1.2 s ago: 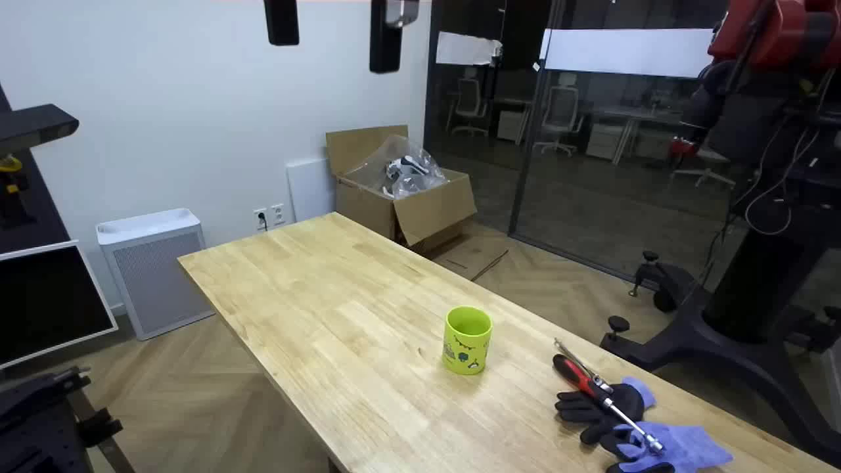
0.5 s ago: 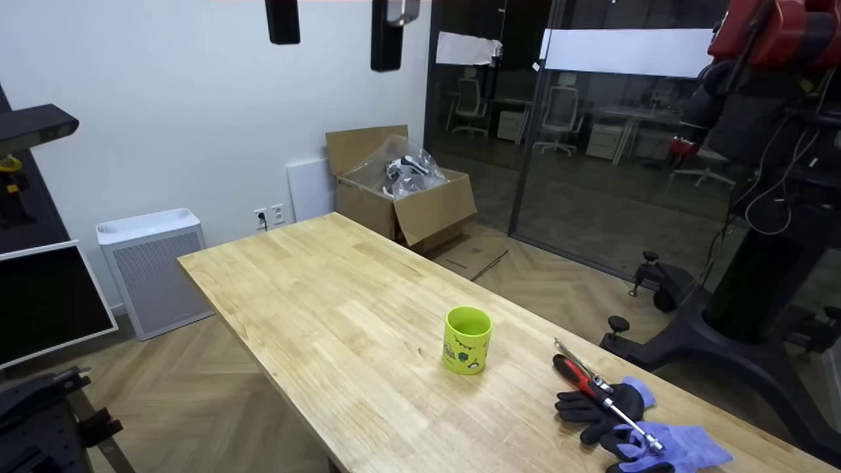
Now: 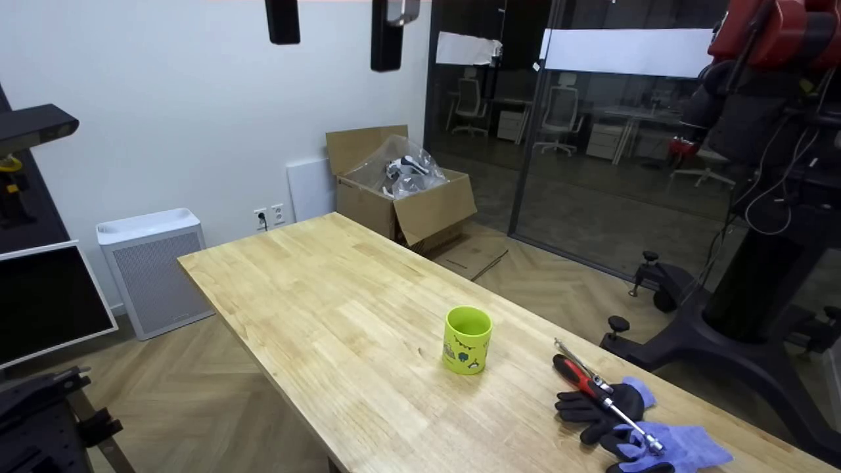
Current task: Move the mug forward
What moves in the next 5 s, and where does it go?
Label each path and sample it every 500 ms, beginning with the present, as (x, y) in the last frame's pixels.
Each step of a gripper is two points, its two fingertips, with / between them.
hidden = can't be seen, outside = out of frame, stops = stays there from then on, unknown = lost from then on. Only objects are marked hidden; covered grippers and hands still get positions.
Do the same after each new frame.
green patterned mug: (467, 340) (467, 340) (467, 340) (467, 340) (467, 340) (467, 340) (467, 340) (466, 341) (463, 344) (460, 351) (450, 354)
gripper: (387, 66)/(293, 42) (411, 152)/(335, 104) (472, 286)/(416, 242) (505, 315)/(457, 286) (497, 330)/(453, 302) (504, 351)/(462, 321) (496, 365)/(458, 337) (491, 353)/(473, 341) (488, 347)/(484, 344) (485, 354)/(480, 351) (480, 351)/(476, 348)

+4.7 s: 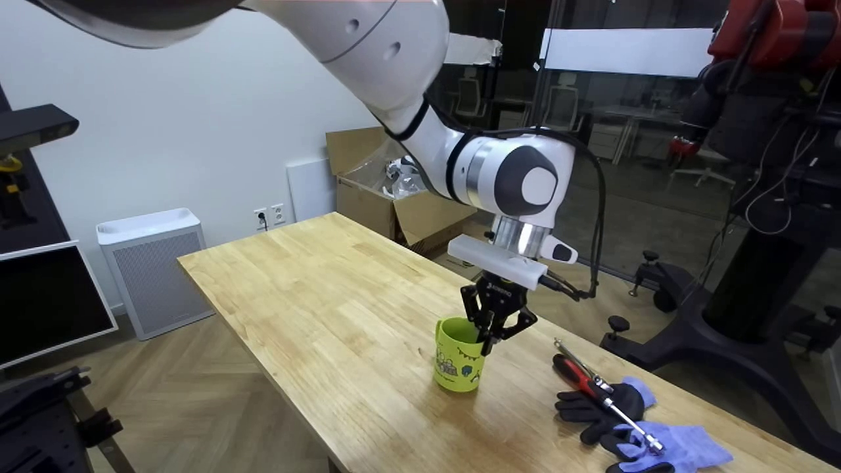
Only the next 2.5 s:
green patterned mug: (459, 355) (443, 353) (396, 352) stops
gripper: (484, 354)/(480, 351) (465, 355)/(462, 352) (416, 354)/(412, 351) (407, 352)/(403, 349) (412, 352)/(397, 338) (438, 321)/(406, 294)

